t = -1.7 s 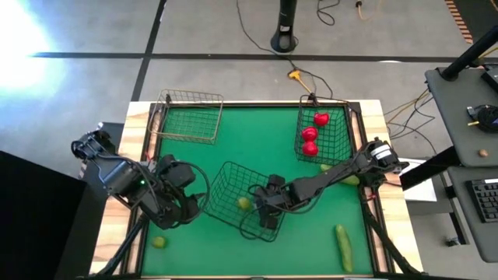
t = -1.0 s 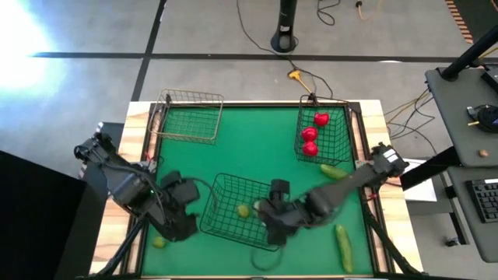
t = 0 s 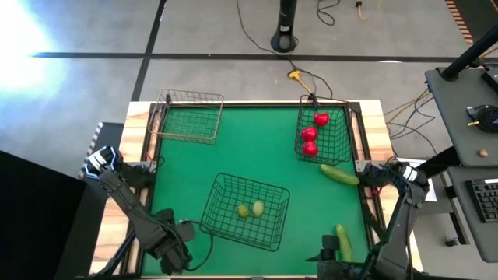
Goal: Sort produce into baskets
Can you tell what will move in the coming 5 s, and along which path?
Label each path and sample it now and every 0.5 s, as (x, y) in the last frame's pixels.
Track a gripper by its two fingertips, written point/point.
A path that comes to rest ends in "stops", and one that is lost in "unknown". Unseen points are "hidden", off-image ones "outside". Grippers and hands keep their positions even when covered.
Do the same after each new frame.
green lime: hidden hidden hidden hidden hidden hidden (229, 246) hidden hidden hidden (227, 194)
robot's left gripper: (169, 234)/(172, 251) (166, 242)/(169, 258) (155, 233)/(151, 249) (163, 234)/(157, 250) (159, 241)/(157, 248) (195, 264)/(194, 273) (243, 215)/(246, 224) (242, 195)/(247, 200) (238, 195)/(243, 201) (234, 190)/(244, 202) (247, 210)/(259, 227)
robot's right gripper: (307, 276)/(307, 261) (308, 276)/(308, 262) (310, 278)/(309, 263) outside/(316, 266) (319, 277)/(318, 264) (318, 278)/(318, 264) (319, 278)/(319, 264) outside/(326, 272) outside/(329, 275) outside/(336, 272) (341, 253)/(346, 242)

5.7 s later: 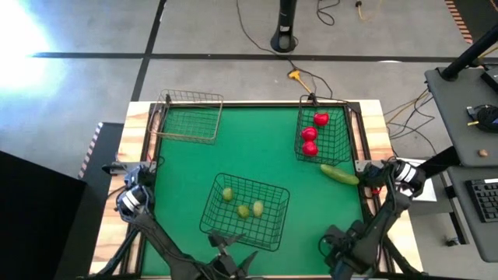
green cucumber: hidden hidden hidden hidden hidden hidden (261, 154) (258, 152) (256, 151) (253, 152) (247, 149)
robot's left gripper: (247, 235)/(257, 251) (245, 240)/(255, 256) (244, 240)/(254, 256) (231, 228)/(240, 243) (218, 184)/(226, 195) (201, 144)/(212, 153) (220, 147)/(223, 161) (237, 138)/(239, 150) (258, 140)/(260, 150) (255, 145)/(255, 154) (248, 150)/(248, 157)
robot's right gripper: (342, 249)/(348, 241) (337, 249)/(343, 241) (332, 245)/(337, 236) (290, 195)/(294, 186) (249, 140)/(253, 133) (250, 150)/(254, 143) (247, 157)/(253, 143) (270, 183)/(276, 166) (286, 194)/(290, 179) (286, 193)/(290, 179) (285, 188)/(290, 174)

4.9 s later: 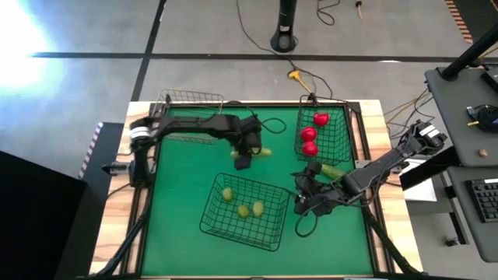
green cucumber: (251, 153) (226, 132) (192, 113) (189, 119) (187, 126) (188, 125) hidden hidden hidden hidden (188, 125)
green cucumber: (340, 175) (340, 175) (340, 175) (340, 175) (340, 175) hidden hidden (341, 176) (328, 194) (313, 196) (281, 159)
robot's left gripper: (252, 151)/(252, 158) (218, 117)/(220, 124) (191, 110)/(195, 116) (188, 117)/(192, 122) (183, 118)/(192, 128) (203, 109)/(211, 119) (220, 132)/(225, 146) (221, 135)/(226, 150) (221, 135)/(226, 150) (222, 136)/(227, 150) (232, 142)/(234, 158)
robot's right gripper: (285, 189)/(290, 175) (284, 184)/(289, 170) (283, 177)/(290, 164) (283, 177)/(289, 164) (286, 174)/(292, 163) (321, 175)/(329, 167) (331, 180)/(340, 171) (332, 176)/(342, 166) (321, 194)/(329, 187) (306, 199)/(311, 193) (274, 158)/(279, 150)

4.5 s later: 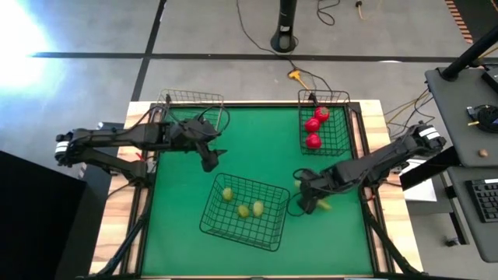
green cucumber: (313, 196) (281, 159) (269, 152) (263, 152) (263, 154) (262, 156) (264, 159) (268, 157) (261, 145) (206, 107) (191, 110)
robot's left gripper: (222, 136)/(227, 150) (232, 142)/(234, 158) (231, 143)/(233, 159) (232, 151)/(233, 166) (235, 145)/(236, 160) (248, 140)/(249, 155) (260, 152)/(258, 166) (261, 156)/(260, 166) (255, 145)/(255, 152) (199, 111)/(204, 118) (186, 116)/(191, 120)
robot's right gripper: (306, 199)/(311, 193) (274, 158)/(279, 150) (260, 153)/(264, 146) (256, 155)/(258, 147) (256, 156)/(261, 142) (269, 161)/(275, 146) (275, 174)/(280, 161) (281, 174)/(285, 163) (283, 172)/(288, 160) (284, 173)/(288, 161) (279, 172)/(283, 160)

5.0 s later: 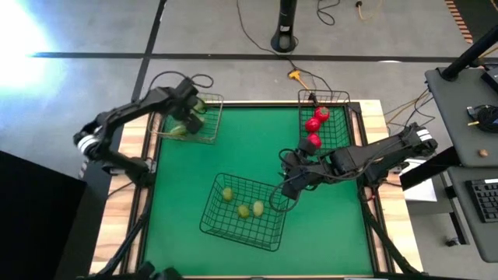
green cucumber: (191, 110) (186, 117) (182, 121) stops
robot's left gripper: (186, 116)/(191, 120) (178, 118)/(184, 124) (175, 115)/(184, 124) (209, 129)/(215, 141) (224, 165)/(223, 182) (226, 168)/(226, 181) (214, 156)/(214, 162) (196, 156)/(196, 159) (195, 157)/(195, 160) (196, 151)/(197, 154) (196, 151)/(196, 153)
robot's right gripper: (279, 172)/(283, 160) (281, 173)/(285, 161) (282, 173)/(287, 161) (273, 178)/(277, 166) (261, 192)/(262, 179) (279, 187)/(279, 174) (310, 173)/(309, 160) (318, 172)/(317, 161) (315, 161)/(318, 151) (315, 161)/(318, 150) (313, 168)/(314, 157)

